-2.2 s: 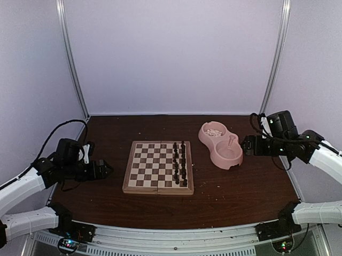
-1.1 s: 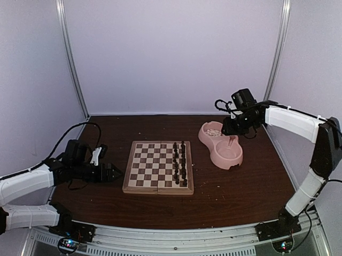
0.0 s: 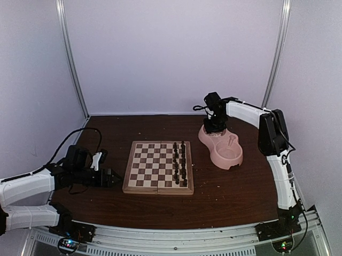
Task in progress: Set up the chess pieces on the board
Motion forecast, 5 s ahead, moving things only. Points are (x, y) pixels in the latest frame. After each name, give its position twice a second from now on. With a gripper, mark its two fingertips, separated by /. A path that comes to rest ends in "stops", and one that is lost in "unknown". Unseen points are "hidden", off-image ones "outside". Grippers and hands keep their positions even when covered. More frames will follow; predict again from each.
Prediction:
pink double bowl: (221, 146) (222, 150) (234, 163) (236, 165) stops
white chess piece: hidden hidden (224, 153) (224, 153) (224, 153) (224, 153) (225, 148) (215, 145) (183, 160) (160, 169) hidden
robot's left gripper: (110, 180)/(122, 179) (109, 178)/(121, 178) (108, 179)/(120, 179) (108, 178)/(121, 178) (108, 177)/(120, 177) (108, 177)/(120, 177) (107, 176)/(119, 177) (106, 175)/(119, 176) (108, 175)/(120, 176) (107, 183)/(118, 182) (113, 187)/(123, 185)
robot's right gripper: (209, 132)/(215, 131) (215, 140)/(221, 139) (230, 156)/(237, 154) (231, 149)/(238, 148) (223, 153)/(229, 151) (225, 154)/(230, 153) (229, 148)/(230, 147) (223, 142)/(224, 142) (185, 159)/(186, 158) (160, 173)/(161, 172) (159, 169)/(160, 167)

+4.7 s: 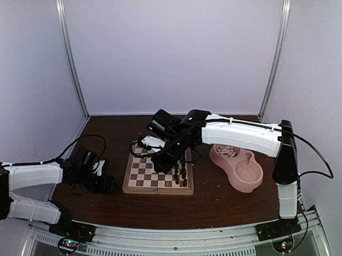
wooden chessboard: (159, 167) (159, 167) (166, 168) (172, 166) stops
white chess piece: (156, 171) hidden hidden hidden hidden (173, 181) (173, 181) hidden hidden hidden hidden
robot's left gripper: (109, 189)/(119, 188) (119, 186)/(125, 185) (132, 192)/(136, 191) (148, 194)/(152, 194) (138, 184)/(143, 184) (129, 183)/(135, 183) (129, 184)/(137, 185) (156, 176)/(166, 181) (167, 175)/(177, 180) (169, 178)/(174, 180) (170, 179)/(173, 180)
robot's right gripper: (157, 170)/(158, 169) (159, 169)/(161, 168) (161, 169)/(162, 167) (166, 173)/(167, 172) (174, 181)/(175, 180) (174, 179)/(176, 176) (177, 172)/(180, 169) (217, 145)/(222, 143) (227, 154)/(231, 152) (229, 151)/(233, 149) (229, 150)/(233, 149)

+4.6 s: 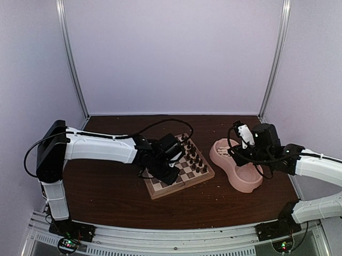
robot's left gripper: (170, 178)/(175, 180) (169, 178)/(171, 179) (156, 174)/(158, 175) (153, 175)/(155, 177) (154, 175)/(156, 177) (152, 174)/(160, 179) (147, 164)/(157, 169) (138, 158)/(149, 164) (135, 151)/(146, 158) stops
robot's right gripper: (229, 151)/(233, 149) (229, 151)/(233, 149) (230, 150)/(235, 148) (231, 151)/(235, 149) (231, 151)/(236, 149) (231, 151)/(236, 149) (232, 143)/(237, 142) (225, 147)/(229, 146) (226, 147)/(230, 146) (225, 148)/(230, 147) (229, 148)/(234, 150)

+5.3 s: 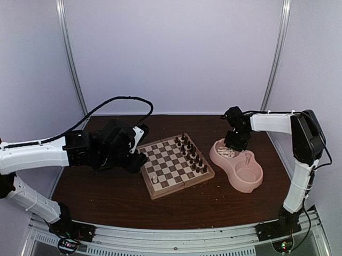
white chess piece: (223, 149) (223, 149) (223, 149) (223, 149) (223, 149) (223, 149) (223, 149) hidden hidden (228, 134) (218, 133)
white chess piece: (221, 151) (221, 151) (220, 151) (220, 150) (220, 150) (220, 150) (220, 150) (218, 148) (219, 148) (223, 142) (214, 143)
robot's right gripper: (229, 147)/(235, 149) (227, 150)/(233, 152) (226, 150)/(230, 151) (227, 145)/(230, 146) (225, 141)/(229, 142) (221, 144)/(225, 145) (221, 146)/(226, 148) (219, 144)/(223, 147) (220, 145)/(223, 147) (226, 135)/(228, 136) (213, 137)/(215, 138)

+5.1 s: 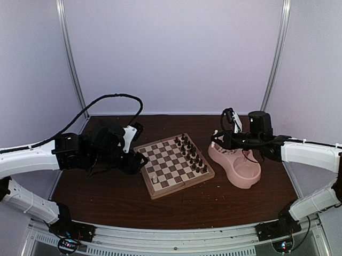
white chess piece: (216, 133) (199, 143) (183, 153) (174, 158) hidden hidden hidden (163, 154) (165, 143) (165, 137) (166, 135)
white chess piece: (213, 144) (199, 155) (185, 166) (176, 172) (174, 174) (172, 175) hidden (168, 162) (171, 150) (168, 140) (169, 139)
robot's left gripper: (135, 154)/(147, 160) (144, 155)/(157, 158) (158, 157)/(169, 157) (164, 160)/(172, 159) (166, 161)/(172, 160) (167, 161)/(171, 161) (168, 160)/(170, 159) (161, 149)/(163, 148) (162, 137)/(163, 136) (163, 132)/(164, 131) (164, 131)/(164, 129)
robot's right gripper: (211, 138)/(213, 138) (189, 156)/(191, 154) (174, 164)/(176, 162) (172, 169)/(173, 166) (168, 171)/(170, 168) (167, 171)/(168, 168) (166, 172)/(170, 164) (169, 169)/(176, 159) (170, 146)/(177, 141) (171, 142)/(176, 139) (170, 144)/(174, 142)

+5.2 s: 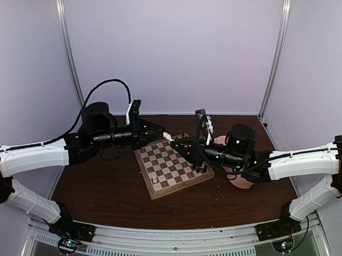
white chess piece: (166, 135) (161, 147) (156, 159) hidden hidden hidden hidden hidden hidden hidden hidden
white chess piece: (169, 138) (182, 145) (194, 152) (202, 155) (205, 154) stops
robot's left gripper: (164, 130)/(164, 129) (162, 131)/(162, 130) (145, 145)/(146, 145) (162, 167)/(163, 168) (167, 174)/(169, 175) (164, 178)/(166, 179) stops
robot's right gripper: (170, 144)/(173, 143) (173, 147)/(174, 147) (193, 156)/(194, 155) (206, 160)/(208, 159) (210, 158)/(212, 157) stops

